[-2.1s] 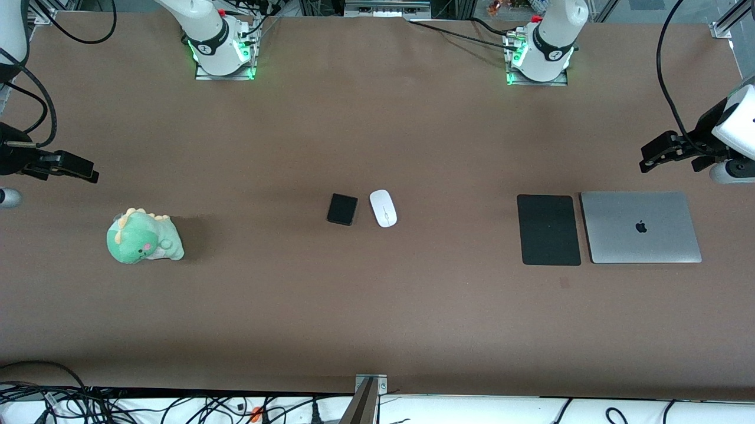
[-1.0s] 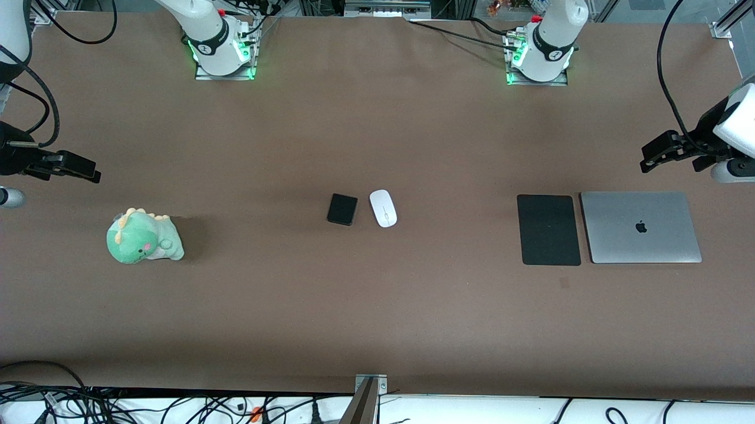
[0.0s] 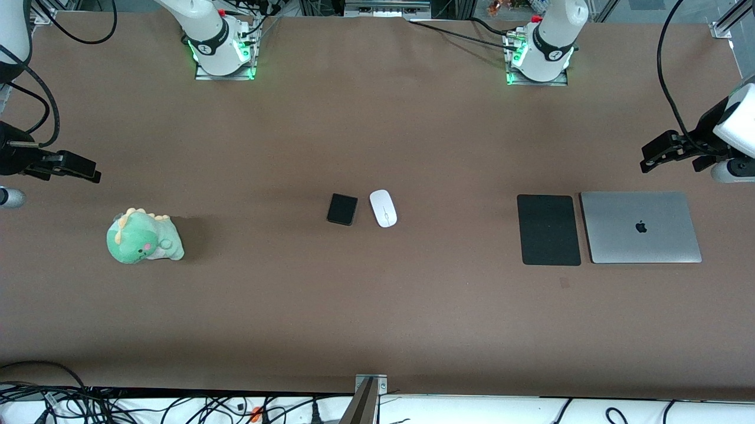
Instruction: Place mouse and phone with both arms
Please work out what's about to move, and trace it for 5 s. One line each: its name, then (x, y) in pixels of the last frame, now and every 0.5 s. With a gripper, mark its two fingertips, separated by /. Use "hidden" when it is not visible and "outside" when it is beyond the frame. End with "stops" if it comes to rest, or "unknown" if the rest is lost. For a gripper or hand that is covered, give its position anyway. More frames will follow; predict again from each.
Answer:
robot's left gripper: (644, 168)/(693, 166) (644, 168)/(693, 166) (644, 168)/(693, 166) (643, 168)/(692, 166) (572, 187)/(614, 181) (450, 213)/(485, 201) (381, 213)/(411, 201) (363, 211)/(390, 200) (364, 213)/(392, 201) (370, 212)/(392, 203) (376, 213)/(394, 205)

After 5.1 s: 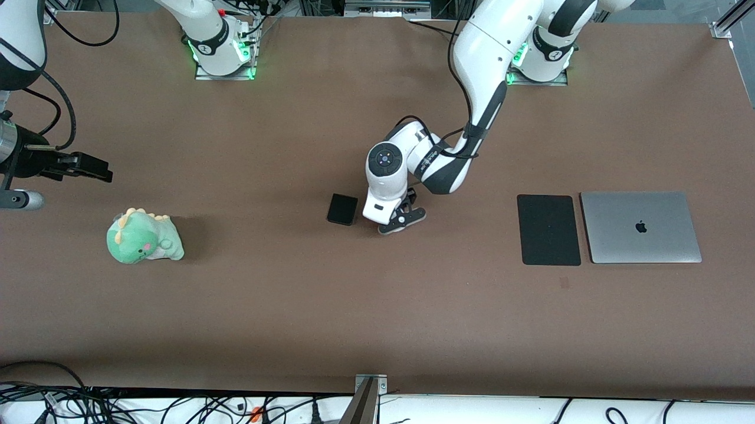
small black folded phone: (342, 210) (342, 210) (342, 210) (342, 210) (342, 210) (342, 210) (342, 210) (331, 214) (293, 227) (221, 239) (221, 239)
robot's left gripper: (381, 216)/(399, 208) (434, 242)/(454, 234) (521, 251)/(544, 245) (547, 237)/(569, 236) (545, 225)/(565, 225) (539, 227)/(559, 227) (546, 234)/(578, 235) (591, 229)/(631, 229) (631, 191)/(677, 190) (638, 183)/(685, 181) (633, 183)/(679, 182)
robot's right gripper: (64, 176)/(109, 178) (67, 177)/(112, 178) (138, 193)/(179, 194) (255, 223)/(291, 231) (318, 226)/(349, 236) (325, 217)/(354, 226) (328, 210)/(356, 217) (326, 207)/(350, 214) (273, 229)/(300, 233) (205, 244)/(232, 245) (205, 240)/(230, 241)

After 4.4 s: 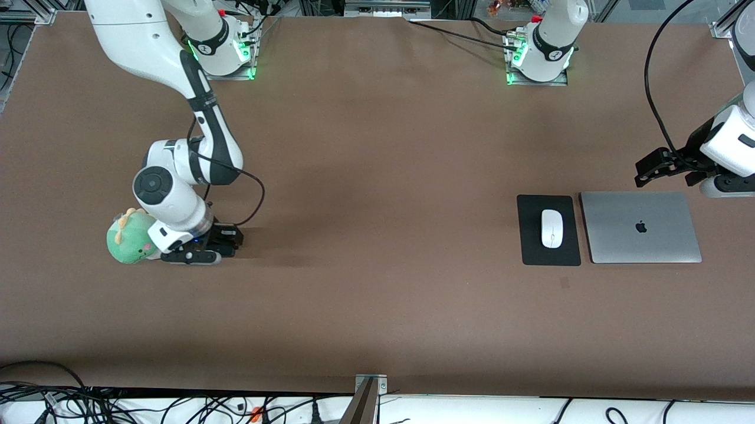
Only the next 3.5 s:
robot's right gripper: (209, 245)/(236, 246) (204, 240)/(230, 241) (204, 241)/(233, 242) (207, 247)/(238, 248) (191, 246)/(224, 246) (119, 191)/(157, 192) (60, 160)/(104, 162) (49, 158)/(95, 160)

